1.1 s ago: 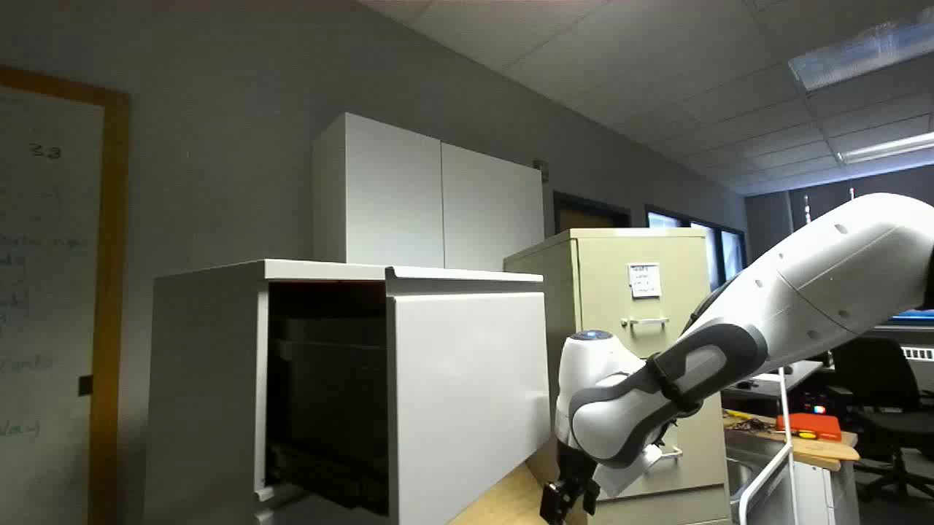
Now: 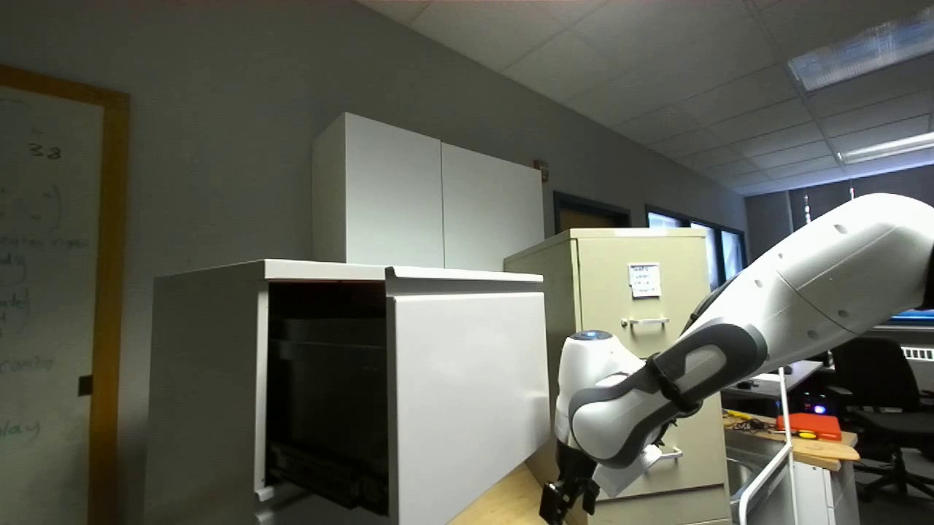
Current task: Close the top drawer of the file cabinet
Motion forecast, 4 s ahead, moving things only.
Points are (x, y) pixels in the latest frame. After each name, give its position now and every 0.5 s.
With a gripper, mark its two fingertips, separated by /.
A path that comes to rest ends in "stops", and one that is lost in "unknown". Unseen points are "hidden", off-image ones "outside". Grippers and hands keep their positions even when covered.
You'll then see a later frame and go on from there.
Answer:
white file cabinet drawer: (414, 391) (414, 391) (414, 391) (414, 391) (406, 390) (393, 388) (373, 383) (358, 378) (346, 375)
gripper: (587, 514)/outside (586, 495)/(555, 518) (587, 447)/(557, 465) (563, 413)/(551, 420) (532, 399)/(532, 399) (504, 395)/(504, 395) (460, 379)/(460, 379) (415, 366)/(415, 366) (395, 363)/(395, 363)

